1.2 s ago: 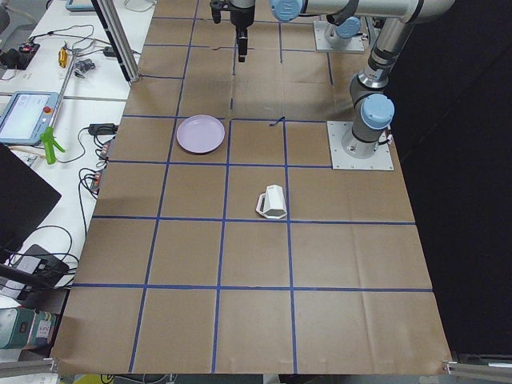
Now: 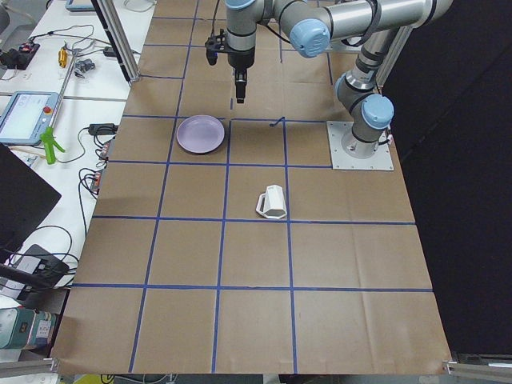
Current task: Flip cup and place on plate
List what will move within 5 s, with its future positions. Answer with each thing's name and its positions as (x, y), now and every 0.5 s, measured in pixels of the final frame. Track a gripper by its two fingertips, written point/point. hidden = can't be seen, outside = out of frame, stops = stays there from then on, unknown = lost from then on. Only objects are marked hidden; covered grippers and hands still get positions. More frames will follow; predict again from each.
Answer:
white faceted cup: (272, 202) hidden hidden hidden (272, 202) (272, 200) (259, 173) (246, 146) (232, 124) (216, 121) (200, 119)
robot gripper: (240, 103)/(241, 96) (250, 139)/(250, 138) (259, 175)/(259, 180) (268, 204)/(268, 216) (274, 201)/(273, 213) (273, 203)/(273, 207) (259, 174)/(259, 178) (245, 146)/(245, 149) (230, 121)/(231, 123) (217, 115)/(217, 116) (205, 110)/(204, 108)

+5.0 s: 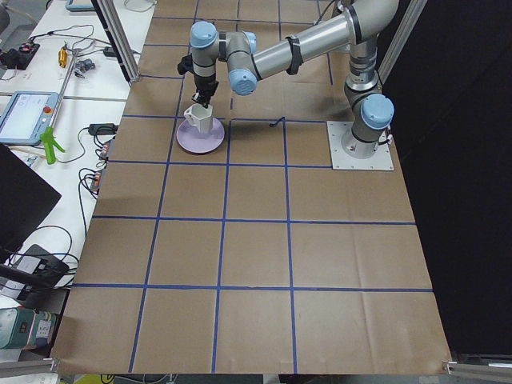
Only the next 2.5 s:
robot gripper: (205, 110)/(204, 108) (205, 114)/(203, 111) (206, 115)/(203, 110) (209, 102)/(206, 97) (213, 89)/(210, 82) (230, 64)/(226, 57)

